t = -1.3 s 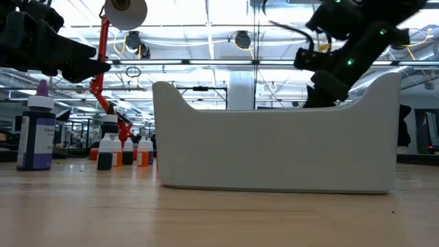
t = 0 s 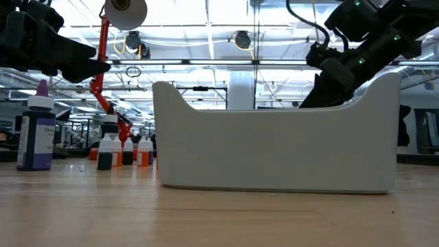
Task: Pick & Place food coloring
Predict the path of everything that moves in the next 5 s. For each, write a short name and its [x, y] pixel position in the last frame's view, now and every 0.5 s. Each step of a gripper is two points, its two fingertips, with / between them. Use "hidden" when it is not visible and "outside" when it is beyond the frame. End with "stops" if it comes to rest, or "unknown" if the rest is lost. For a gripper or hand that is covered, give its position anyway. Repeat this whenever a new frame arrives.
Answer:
small green food coloring bottle: hidden hidden hidden hidden hidden hidden hidden [273, 44] [264, 73] [252, 111] hidden
robot's right gripper: [297, 119]/[301, 122] [288, 143]/[292, 141] [283, 158]/[287, 154] [284, 156]/[288, 153] [284, 155]/[288, 153] [285, 154]/[285, 153] [283, 147]/[283, 146] [276, 69]/[275, 70] [245, 67]/[244, 68] [246, 124]/[244, 125] [250, 155]/[249, 154]

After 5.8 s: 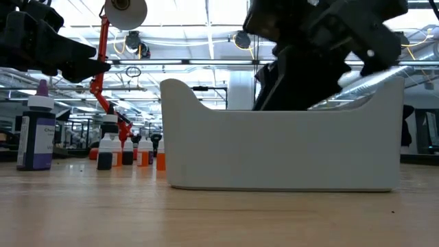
robot's right gripper: [250, 143]/[245, 142] [276, 75]/[273, 78] [336, 130]/[333, 128] [325, 120]/[320, 120] [285, 99]/[284, 99] [282, 148]/[279, 147] [281, 147]/[278, 147] [278, 157]/[274, 155] stops

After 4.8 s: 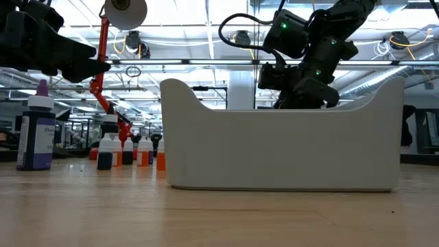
small dark red food coloring bottle: hidden hidden hidden hidden [259, 95] [259, 101] [260, 110] [259, 119] hidden hidden hidden
robot's right gripper: [277, 156]/[273, 155] [277, 156]/[273, 155] [276, 155]/[274, 155] [269, 148]/[268, 148] [260, 97]/[259, 97] [257, 69]/[255, 70] [256, 127]/[255, 127] [263, 140]/[262, 141] [269, 157]/[268, 156] [268, 155]/[261, 154] [262, 142]/[256, 143]

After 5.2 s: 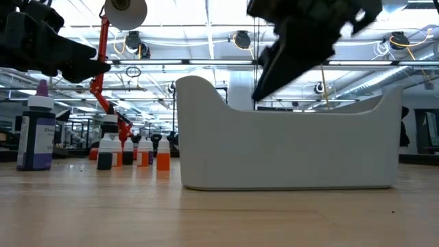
robot's left gripper: [114, 66]/[100, 52] [114, 66]/[100, 52] [114, 66]/[100, 51] [114, 66]/[100, 51] [114, 55]/[101, 36] [114, 64]/[106, 42] [119, 71]/[123, 48] [140, 94]/[146, 80] [99, 113]/[121, 106] [94, 145]/[118, 153] [96, 149]/[118, 157]
robot's right gripper: [259, 107]/[254, 110] [307, 60]/[304, 63] [336, 82]/[333, 85] [333, 84]/[329, 86] stops

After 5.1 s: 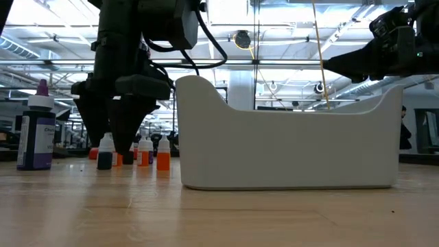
small dark blue food coloring bottle: [105, 152] [105, 152] [105, 152] [105, 152] [105, 152] [105, 152] [112, 137] [158, 75] [223, 69] hidden hidden
robot's left gripper: [96, 149]/[118, 157] [96, 149]/[118, 157] [99, 150]/[114, 156] [95, 150]/[105, 154] [98, 149]/[108, 154] [100, 150]/[106, 153] [106, 147]/[109, 148] [163, 66]/[166, 64] [230, 69]/[232, 66] [238, 105]/[241, 103] [240, 128]/[242, 127]

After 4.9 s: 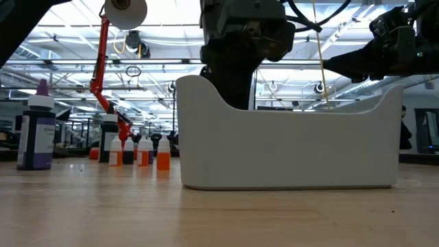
robot's left gripper: [239, 124]/[241, 122] [241, 143]/[244, 143] [241, 151]/[246, 150] [243, 145]/[255, 142] [224, 110]/[231, 108] [204, 91]/[209, 89] [217, 29]/[224, 22] [185, 51]/[188, 41] [161, 108]/[163, 101] [166, 137]/[164, 136] [167, 152]/[164, 152]

